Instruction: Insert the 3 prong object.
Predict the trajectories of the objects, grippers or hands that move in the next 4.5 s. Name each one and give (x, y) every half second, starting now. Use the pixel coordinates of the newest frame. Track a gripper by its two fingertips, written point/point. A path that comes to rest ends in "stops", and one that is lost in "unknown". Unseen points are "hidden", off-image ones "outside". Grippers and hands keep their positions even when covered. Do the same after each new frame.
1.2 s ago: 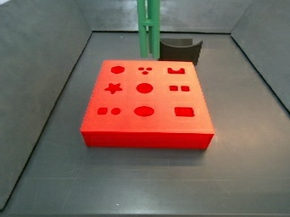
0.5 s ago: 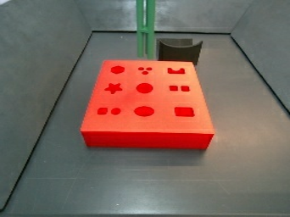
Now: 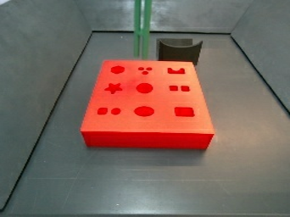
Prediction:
green three-prong peg: (143, 21) (151, 30) (154, 28) (156, 28) (151, 32) (148, 34) (148, 37) (147, 41) (147, 51) (150, 57)
gripper: outside (161, 7)/(144, 3) (164, 5)/outside (164, 4)/outside (158, 16)/(147, 10) (158, 14)/(145, 9) (157, 20)/(144, 14) (155, 22)/(142, 16) (155, 36)/(144, 30) (156, 45)/(145, 38)

